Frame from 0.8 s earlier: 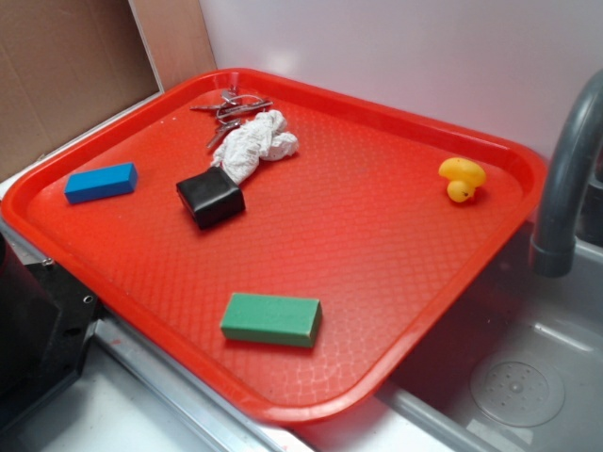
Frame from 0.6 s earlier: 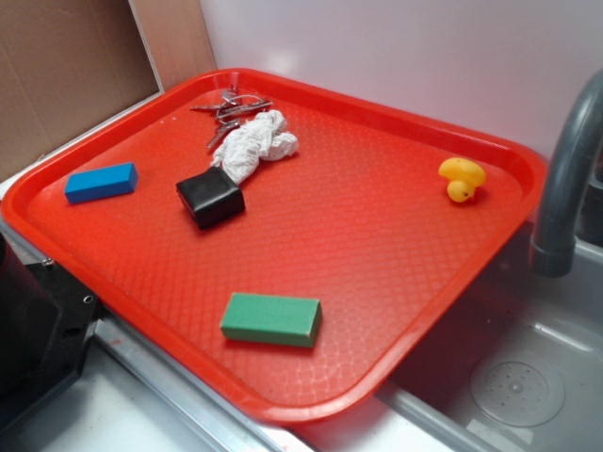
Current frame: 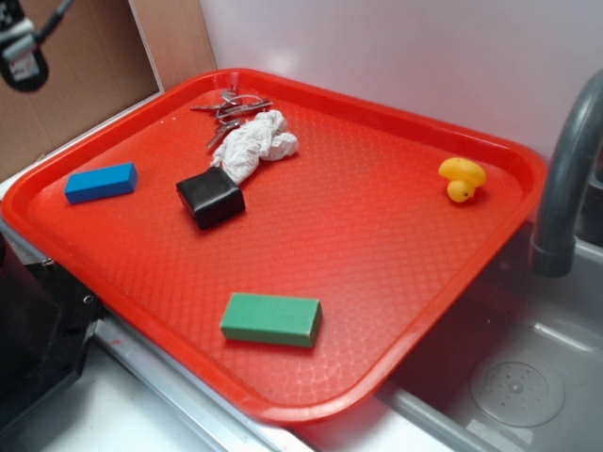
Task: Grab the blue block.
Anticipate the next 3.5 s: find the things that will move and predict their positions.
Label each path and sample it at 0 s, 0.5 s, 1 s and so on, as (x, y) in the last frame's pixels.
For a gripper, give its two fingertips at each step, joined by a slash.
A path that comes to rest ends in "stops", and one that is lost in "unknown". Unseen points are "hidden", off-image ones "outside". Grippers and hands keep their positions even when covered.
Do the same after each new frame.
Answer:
blue block: (101, 183) (101, 183) (101, 183) (102, 188) (104, 197) (79, 134) (54, 70) (34, 20)
black robot gripper: (28, 87)/(28, 40) (35, 147)/(38, 98) (65, 183)/(73, 138) (96, 207)/(104, 168) (128, 221)/(133, 191) (117, 146)/(111, 124) (105, 71)/(89, 57) (96, 11)/(72, 4)

